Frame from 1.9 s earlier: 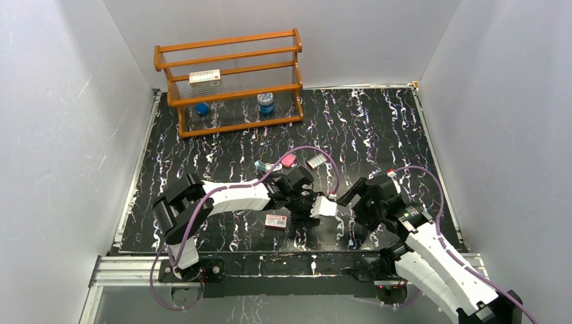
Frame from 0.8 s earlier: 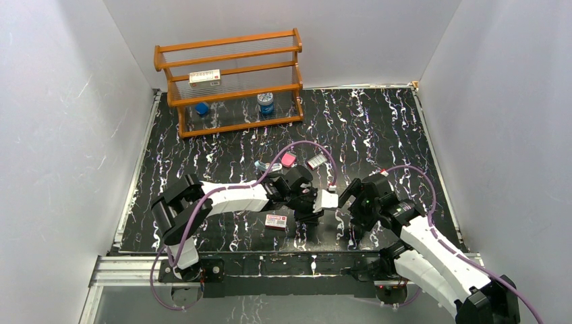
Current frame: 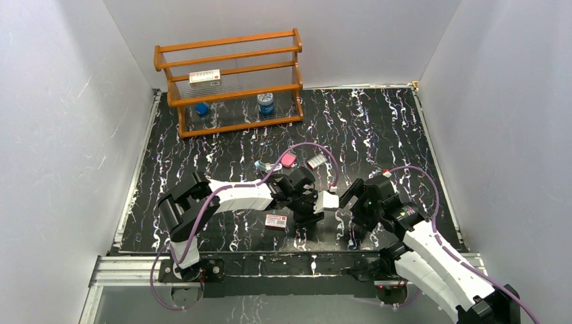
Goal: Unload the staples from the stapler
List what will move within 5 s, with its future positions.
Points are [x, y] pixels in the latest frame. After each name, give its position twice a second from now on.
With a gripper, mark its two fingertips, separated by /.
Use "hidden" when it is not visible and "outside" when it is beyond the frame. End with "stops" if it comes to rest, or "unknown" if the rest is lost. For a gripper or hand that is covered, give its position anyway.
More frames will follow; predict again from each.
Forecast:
robot's left gripper: [316, 218]/[315, 227] [316, 216]/[316, 221] [314, 205]/[315, 211] [314, 204]/[315, 210] [310, 202]/[311, 207] [309, 201]/[311, 206] [309, 199]/[311, 203] [308, 198]/[310, 203] [308, 201]/[309, 206] [312, 198]/[313, 203] [314, 193]/[315, 198]
robot's right gripper: [335, 203]/[353, 219] [334, 206]/[352, 221] [322, 207]/[338, 219] [319, 206]/[334, 218] [316, 204]/[330, 216] [315, 204]/[329, 215] [315, 208]/[330, 221] [320, 212]/[335, 224] [316, 204]/[330, 215] [313, 208]/[328, 220] [311, 212]/[325, 224]

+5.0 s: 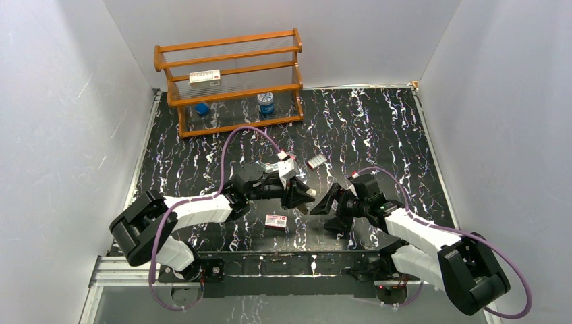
small beige stapler: [305, 199] [303, 199] [300, 200] [295, 195] [280, 189] [263, 183] [272, 192] [296, 200] [293, 217] hidden hidden
robot's left gripper: [314, 193]/[315, 198] [312, 195]/[313, 200] [306, 199]/[307, 204] [301, 193]/[303, 198] [288, 187]/[291, 192] [268, 179]/[272, 184] [276, 189]/[279, 194] [299, 198]/[301, 203] [311, 214]/[312, 219] [308, 207]/[309, 213] [300, 203]/[302, 209]
robot's right gripper: [311, 212]/[325, 224] [313, 212]/[328, 225] [317, 212]/[332, 225] [314, 216]/[328, 228] [297, 220]/[308, 228] [265, 215]/[276, 220] [290, 205]/[305, 211] [327, 205]/[342, 217] [339, 206]/[354, 220] [338, 205]/[353, 219] [325, 203]/[341, 214]

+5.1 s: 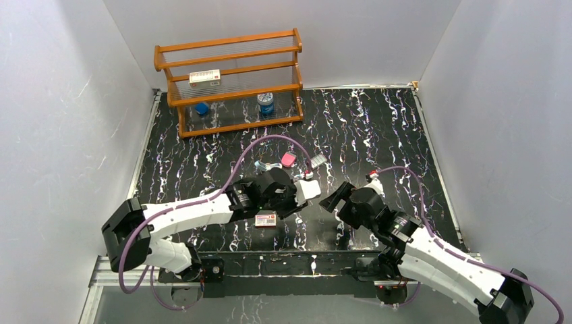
small beige stapler: hidden [298, 207] [298, 207] hidden hidden hidden [286, 183] [283, 182] [280, 182] [278, 180] [275, 178]
robot's left gripper: [299, 202]/[301, 208] [296, 205]/[298, 211] [299, 206]/[301, 212] [299, 206]/[301, 212] [300, 200]/[306, 217] [272, 174]/[290, 197] [222, 164]/[246, 174] [209, 171]/[234, 175] [205, 171]/[231, 174] stops
robot's right gripper: [321, 202]/[338, 213] [306, 202]/[316, 206] [298, 202]/[304, 204] [297, 204]/[300, 205] [296, 202]/[299, 203] [297, 188]/[301, 188] [291, 175]/[295, 175] [276, 169]/[280, 168] [271, 172]/[275, 170] [266, 169]/[271, 167] [253, 167]/[269, 160]

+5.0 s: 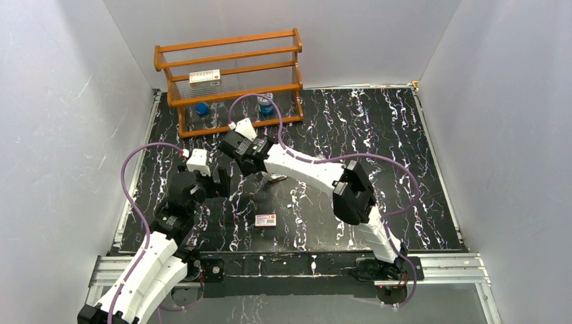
open tray of staples: [316, 161] [316, 161] [316, 161] [317, 162] [319, 165] [320, 168] [319, 169] [317, 172] [320, 177] stops
robot's left gripper: [203, 173]/[229, 176] [204, 174]/[230, 177] [207, 175]/[233, 179] [209, 175]/[234, 179] [212, 175]/[237, 180] stops
robot's right gripper: [253, 167]/[269, 160] [319, 149]/[343, 150] [311, 145]/[332, 144] [311, 151]/[329, 148] [314, 169]/[331, 167] [313, 172]/[331, 170] [308, 165]/[323, 161] [301, 173]/[310, 167] [302, 183]/[315, 174] [311, 165]/[328, 160] [311, 171]/[327, 169]

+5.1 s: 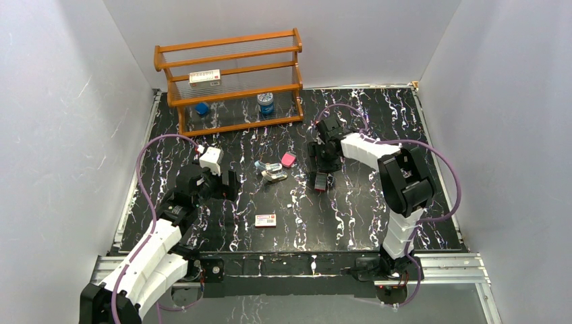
open tray of staples: [321, 182] [315, 192] [316, 194] [316, 194] [316, 194] [316, 194] [316, 194] hidden hidden hidden hidden
robot's right gripper: [311, 174]/[325, 173] [300, 188]/[312, 182] [296, 192]/[309, 184] [285, 200]/[297, 192] [277, 204]/[287, 195] [278, 208]/[287, 201] [280, 214]/[288, 206] [281, 214]/[290, 206] [285, 213]/[293, 205] stops

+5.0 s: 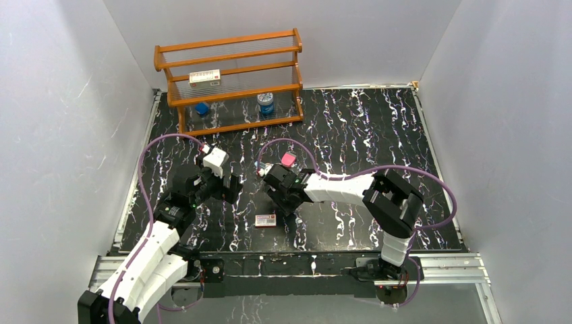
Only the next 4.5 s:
robot's right gripper: [286, 211]/[291, 206] [287, 210]/[290, 207] [300, 202]/[303, 200] [312, 188]/[315, 188] [310, 188]/[314, 189] [309, 189]/[315, 190] [302, 190]/[314, 190] [293, 231]/[305, 230] [293, 226]/[304, 227] [292, 219]/[303, 221]

